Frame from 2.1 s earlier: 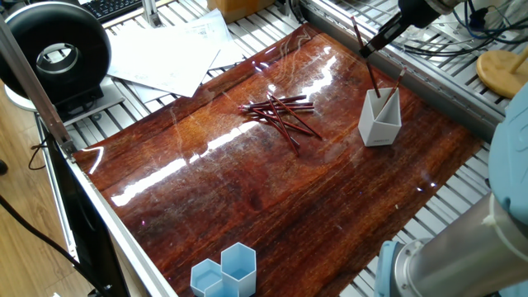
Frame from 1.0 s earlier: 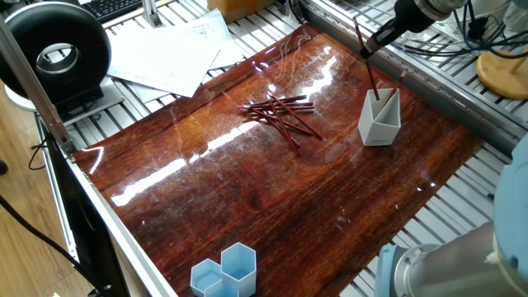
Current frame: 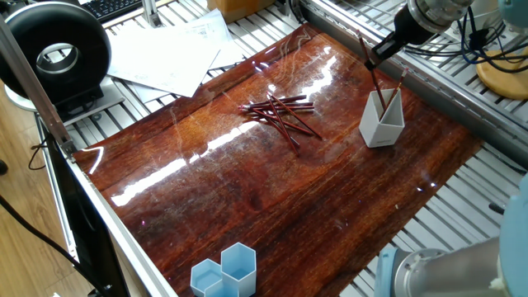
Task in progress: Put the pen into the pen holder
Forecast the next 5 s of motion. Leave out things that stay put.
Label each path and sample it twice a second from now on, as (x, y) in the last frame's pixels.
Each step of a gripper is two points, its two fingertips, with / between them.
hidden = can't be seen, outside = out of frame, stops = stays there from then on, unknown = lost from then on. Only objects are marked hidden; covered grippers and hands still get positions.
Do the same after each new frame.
dark red pencil: (372, 74) (376, 78) (375, 84) stops
gripper: (368, 66)/(369, 66) (369, 68)/(371, 67) (367, 73)/(372, 70) (366, 74)/(372, 71) (370, 75)/(376, 71) (383, 69)/(389, 63) (401, 70)/(407, 64) (405, 71)/(410, 67) (408, 70)/(412, 67) (399, 71)/(407, 65) (395, 69)/(401, 64)

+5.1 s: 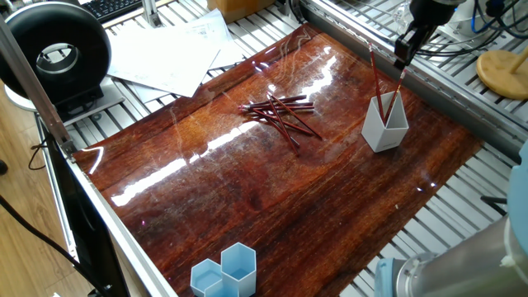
gripper: (395, 69)/(401, 64) (394, 66)/(399, 62) (392, 66)/(399, 61) (373, 58)/(382, 51) (360, 51)/(369, 45) (361, 53)/(372, 49) (363, 55)/(376, 51) (364, 58)/(378, 55) (364, 60)/(378, 57) (364, 61)/(372, 59) (371, 61)/(371, 61)

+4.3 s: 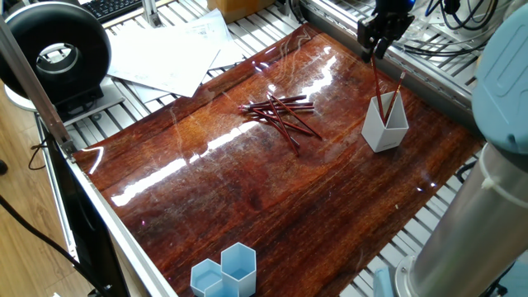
dark red pencil: (378, 87) (382, 85) (386, 83) (387, 78) (390, 68) (386, 64) (378, 59) (381, 61) (382, 61) (373, 57) (367, 56)
white pen holder: (385, 124) (390, 124) (395, 124) (397, 125) (397, 125) (394, 122) (389, 121) stops
gripper: (362, 61)/(375, 58) (369, 61)/(370, 61) (372, 59)/(372, 59) (369, 51)/(369, 51) (372, 44)/(372, 44) (365, 37)/(366, 37) (359, 32)/(360, 32) (362, 34)/(362, 34) (366, 33)/(366, 33) (360, 31)/(361, 31) (351, 29)/(352, 29)

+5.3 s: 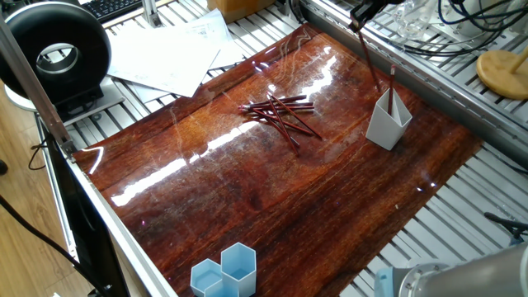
dark red pencil: (367, 55) (372, 50) (367, 52) (375, 55) (373, 50) (371, 46) (375, 54) (377, 60) (377, 61) (378, 63) (378, 81)
gripper: (353, 29)/(354, 29) (356, 28)/(356, 28) (351, 31)/(351, 31) (357, 31)/(357, 31) (359, 22)/(360, 22) (360, 24)/(360, 23) (363, 32)/(363, 31) (367, 37)/(367, 37) (367, 38)/(367, 38) (368, 40)/(369, 39) (366, 45)/(371, 40)

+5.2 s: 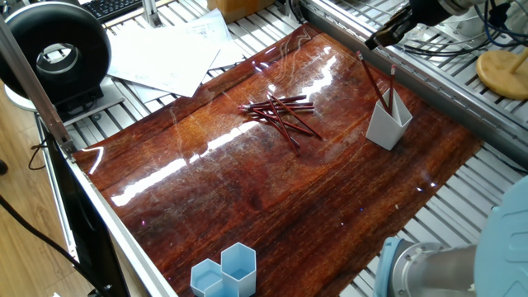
dark red pencil: (378, 92) (378, 92) (378, 92) (378, 92) (378, 92) (378, 92) (378, 92) (378, 91) (383, 86) (388, 78) (394, 65)
white pen holder: (389, 120) (389, 120) (389, 120) (389, 120) (389, 120) (389, 120) (389, 120) (389, 120) (397, 122) (402, 123) (402, 123)
dark red pencil: (390, 103) (390, 103) (390, 103) (390, 103) (390, 103) (390, 103) (390, 103) (390, 103) (397, 104) stops
gripper: (367, 46)/(372, 41) (367, 48)/(373, 41) (361, 47)/(368, 39) (358, 55)/(365, 46) (361, 64)/(368, 57) (361, 66)/(369, 59) (358, 65)/(365, 58) (356, 64)/(361, 59) (361, 60)/(362, 59) (368, 50)/(368, 50) (376, 38)/(376, 37)

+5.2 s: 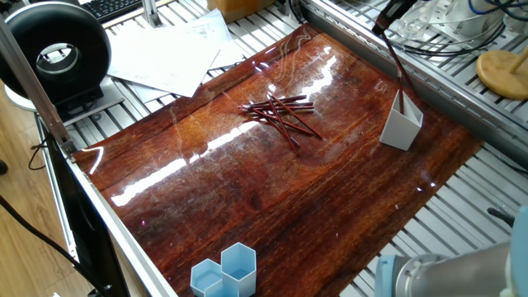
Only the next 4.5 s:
dark red pencil: (397, 59) (393, 55) (391, 59) (391, 64) (390, 69) (390, 73) (390, 77) (389, 78) (395, 83) (398, 86)
gripper: (376, 33)/(376, 33) (373, 27)/(374, 26) (372, 32)/(372, 32) (373, 37)/(373, 37) (376, 39)/(376, 39) (377, 41)/(377, 41) (377, 45)/(377, 44) (377, 47)/(378, 46) (375, 52)/(381, 47) (376, 55)/(381, 50)

